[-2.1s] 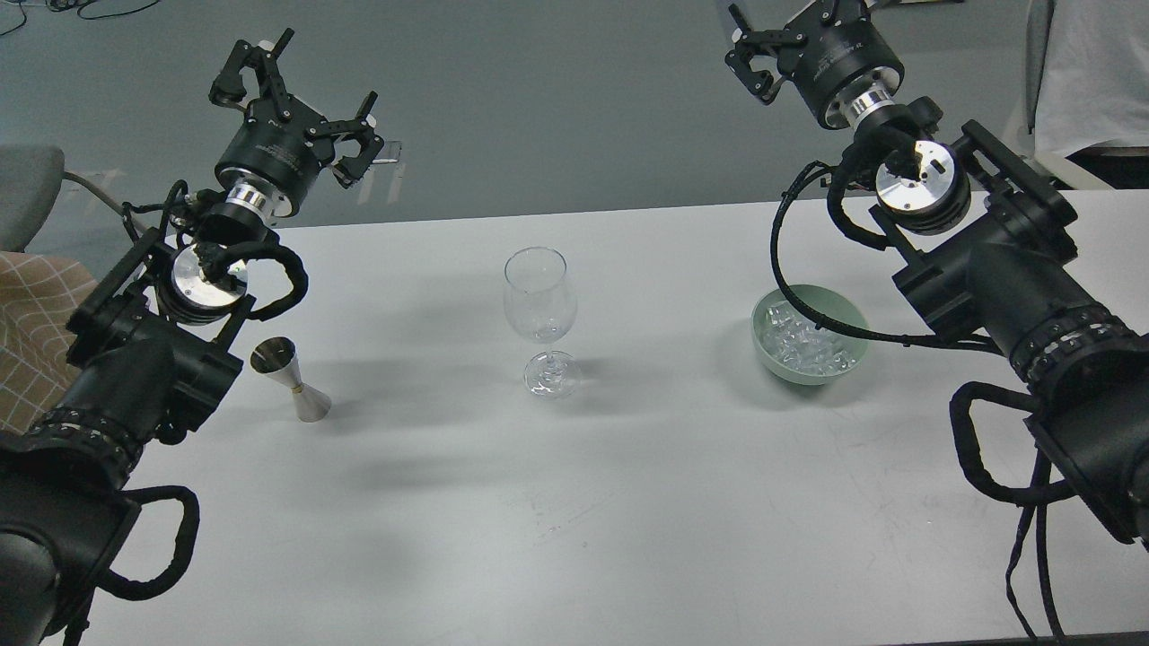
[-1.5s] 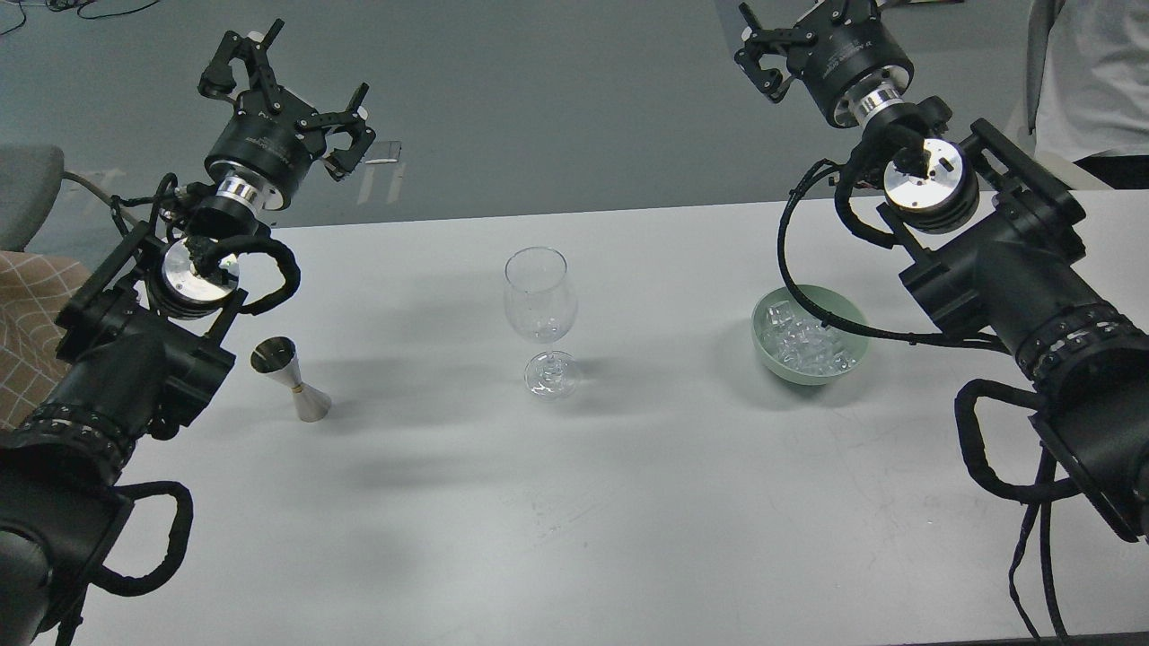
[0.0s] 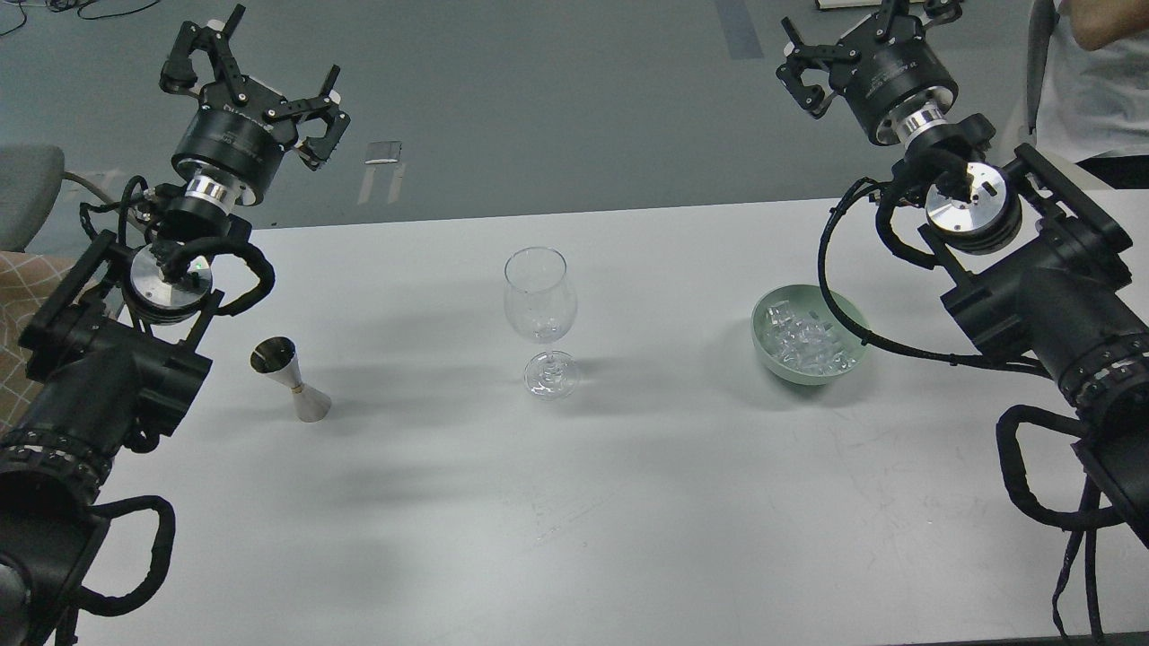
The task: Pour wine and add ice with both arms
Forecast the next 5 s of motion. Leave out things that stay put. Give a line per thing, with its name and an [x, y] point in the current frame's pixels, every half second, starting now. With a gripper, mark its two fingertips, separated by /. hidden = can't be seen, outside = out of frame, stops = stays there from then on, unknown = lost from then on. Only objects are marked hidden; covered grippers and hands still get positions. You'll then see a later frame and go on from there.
robot's left gripper: [235, 8]/[326, 64] outside/[272, 56] [131, 65]/[236, 131] [102, 216]/[206, 269] [119, 358]/[219, 394] [196, 397]/[279, 425] [237, 400]/[313, 419] [256, 390]/[309, 402] [263, 382]/[304, 391] [258, 368]/[304, 379] [257, 362]/[301, 372]
robot's right gripper: outside/[793, 24] outside/[816, 37] outside/[874, 50] [983, 51]/[894, 111] outside/[884, 63] outside/[881, 63] outside/[882, 61] [968, 1]/[878, 67] stops

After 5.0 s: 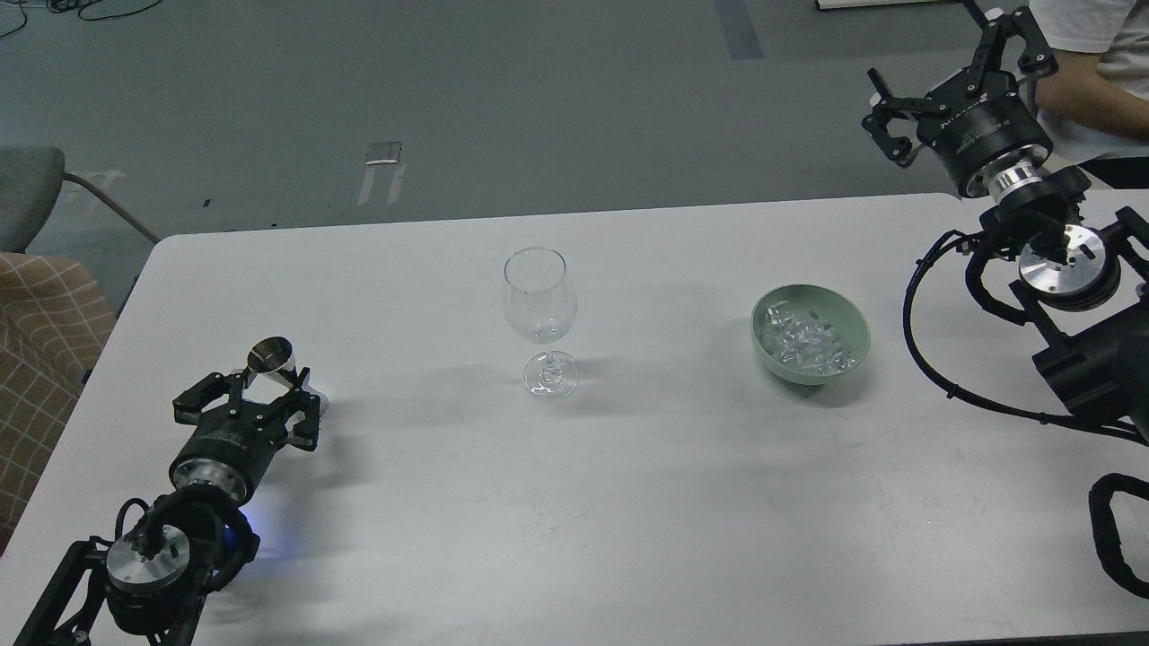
metal jigger: [289, 379] [287, 375] [280, 364] [268, 333] [258, 291] [270, 258] [318, 242] [376, 224] [398, 223] [423, 222] [438, 217]
robot's left gripper: [257, 361]/[301, 371] [269, 350]/[295, 356] [274, 350]/[287, 352] [271, 324]/[277, 325] [263, 286]/[266, 287] [278, 249]/[278, 249] [326, 238]/[326, 238] [390, 222]/[390, 222] [412, 220]/[412, 220] [436, 220]/[436, 220] [454, 207]/[454, 207]

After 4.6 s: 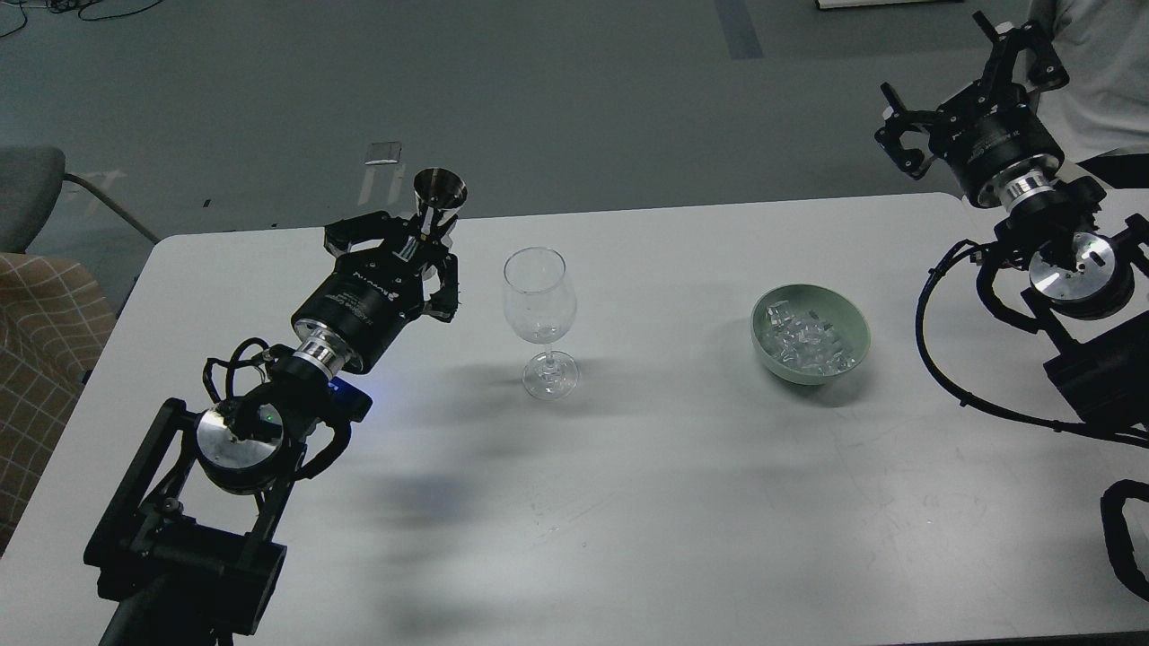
metal jigger: [429, 214] [441, 218] [452, 222] stops
robot's left gripper: [441, 212]/[441, 212] [462, 212]/[462, 212] [459, 217]/[459, 217] [466, 221]/[466, 221] [468, 224]/[468, 224] [470, 221]/[470, 221] [471, 222]/[471, 222] [469, 220]/[469, 220] [470, 222]/[470, 222] [468, 216]/[468, 216] [460, 211]/[460, 211]

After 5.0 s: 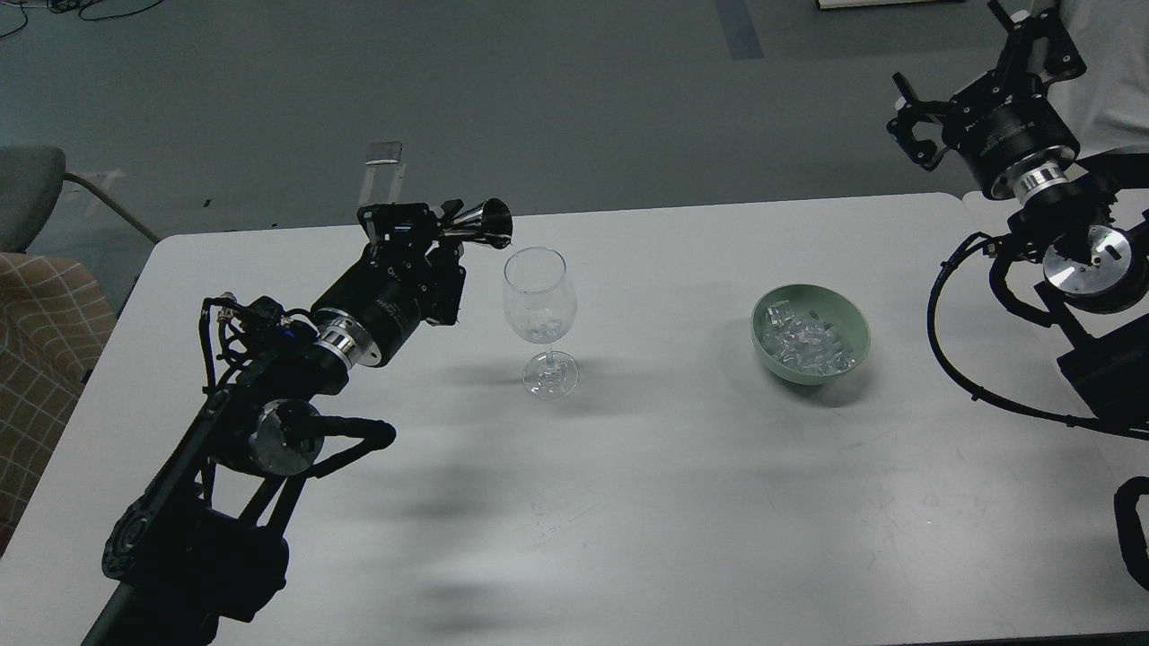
metal jigger: [460, 224] [456, 220] [457, 204] [459, 176] [458, 164] [459, 169] [465, 163] [336, 127] [246, 210] [240, 291] [257, 290]
robot's left gripper: [460, 210]/[460, 210] [454, 201]/[454, 201] [456, 180]/[456, 180] [453, 154]/[453, 154] [461, 132]/[461, 132] [460, 143]/[460, 143] [479, 148]/[479, 148] [344, 85]/[344, 85] [237, 194]/[237, 194] [237, 286]/[241, 287] [249, 283]/[261, 287]
robot's right gripper: [998, 9]/[908, 77] [998, 10]/[908, 77] [999, 11]/[910, 79] [1001, 12]/[911, 79] [1000, 10]/[910, 77] [1006, 8]/[915, 76] [1013, 7]/[921, 75] [1014, 17]/[924, 84] [1017, 22]/[928, 89] [1020, 32]/[933, 99] [1019, 33]/[932, 99]

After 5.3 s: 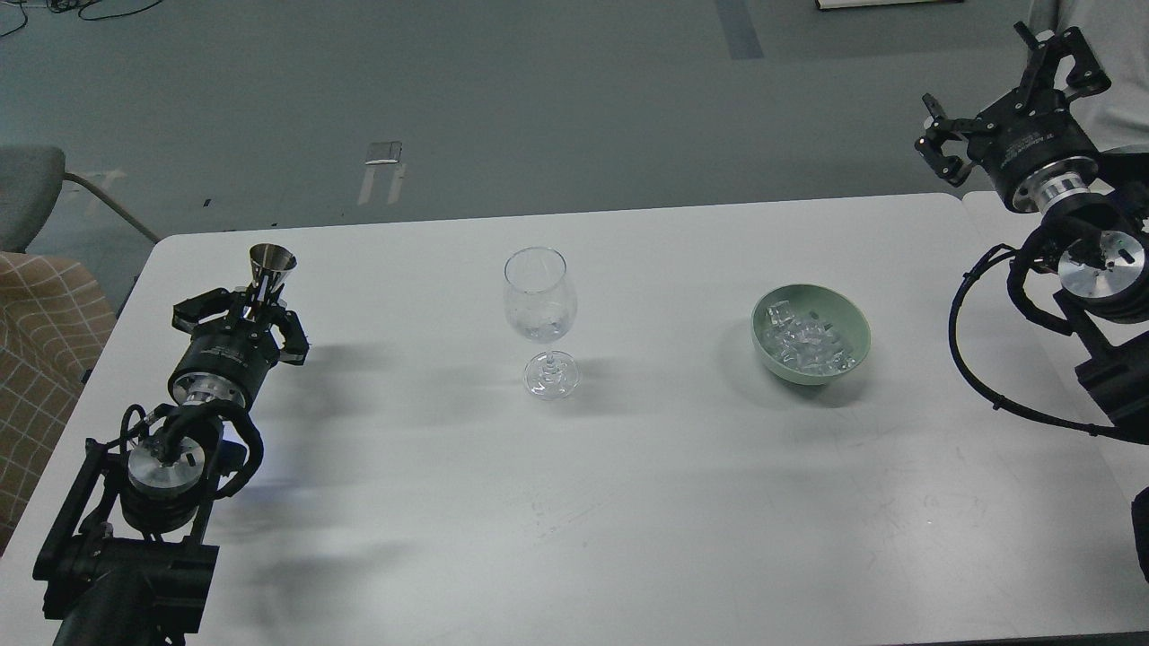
metal jigger: [266, 289] [275, 286] [289, 292] [290, 303] [293, 312] [296, 317] [296, 319] [296, 321] [280, 325] stops
robot's left gripper: [259, 280]/[274, 285] [269, 278]/[284, 283] [280, 283]/[302, 290] [279, 287]/[304, 295] [276, 289]/[309, 300] [276, 289]/[311, 301] [272, 288]/[316, 302] [261, 277]/[320, 297] [246, 271]/[323, 295] [222, 174]/[310, 208] [165, 75]/[262, 127]
robot's right gripper: [1021, 31]/[934, 98] [1022, 31]/[935, 98] [1022, 34]/[936, 100] [1022, 36]/[935, 102] [1021, 37]/[934, 103] [1022, 36]/[936, 102] [1022, 40]/[936, 106] [1020, 39]/[934, 105] [1022, 37]/[936, 103] [1040, 23]/[950, 90] outside/[1030, 37]

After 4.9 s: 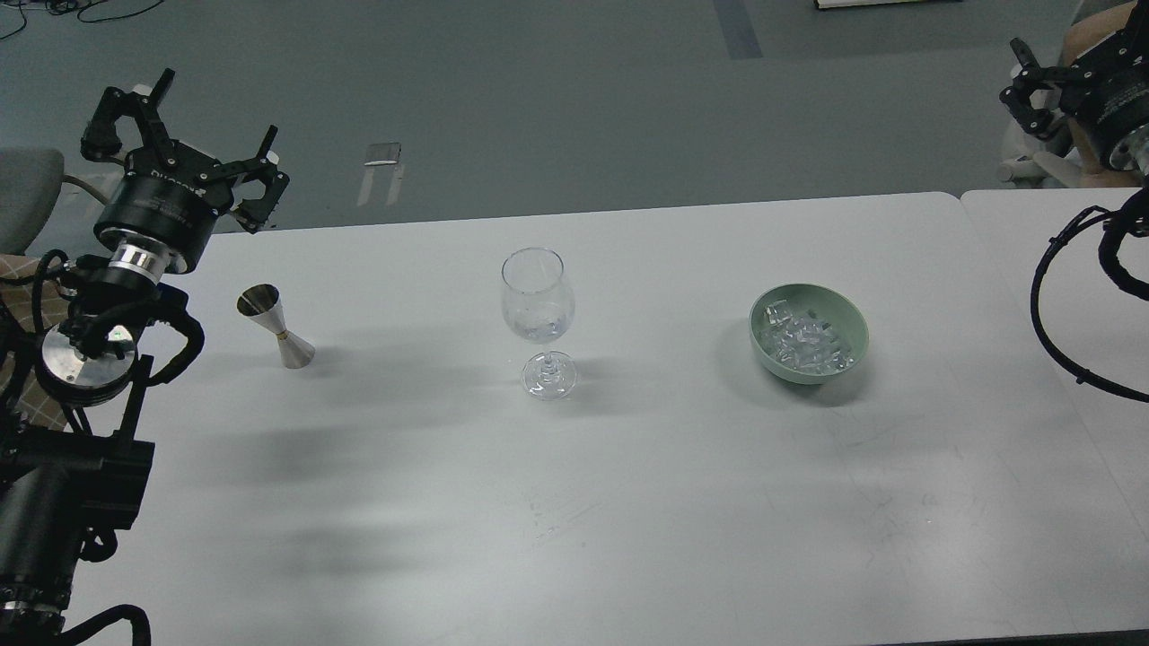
robot's left gripper: [167, 75]/[264, 127] [116, 92]/[222, 135] [154, 110]/[254, 154] [154, 115]/[253, 159] [183, 145]/[278, 186] [187, 148]/[283, 188] [163, 143]/[262, 182] [159, 159]/[258, 197] [156, 161]/[256, 198] [149, 160]/[249, 197] [136, 157]/[238, 194]
robot's right gripper: outside/[1022, 43] outside outside outside/[1092, 27] outside/[1040, 16] [851, 198]/[908, 176] [778, 298]/[819, 276] [798, 329]/[838, 310] [788, 334]/[829, 318] [788, 343]/[817, 331] [787, 344]/[810, 335]

